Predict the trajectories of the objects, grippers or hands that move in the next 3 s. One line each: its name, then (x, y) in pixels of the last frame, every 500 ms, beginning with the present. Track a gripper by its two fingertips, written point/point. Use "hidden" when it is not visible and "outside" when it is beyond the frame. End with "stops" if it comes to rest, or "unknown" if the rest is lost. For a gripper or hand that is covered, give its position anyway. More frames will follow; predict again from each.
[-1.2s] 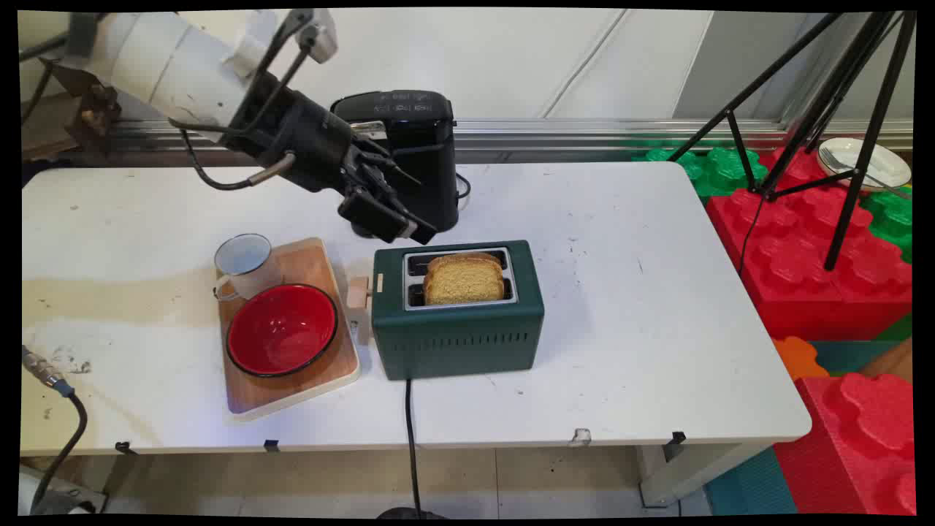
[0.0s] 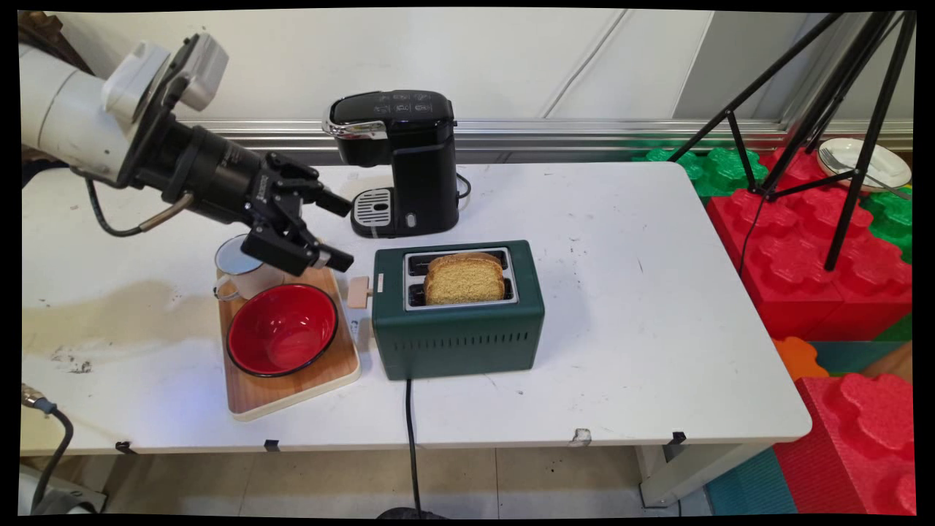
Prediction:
black robot gripper: (348, 264)/(348, 210) (346, 270)/(346, 233) (343, 275)/(345, 256) (349, 278)/(351, 264) (355, 282)/(358, 273) (361, 290)/(364, 283) (365, 301)/(370, 294)

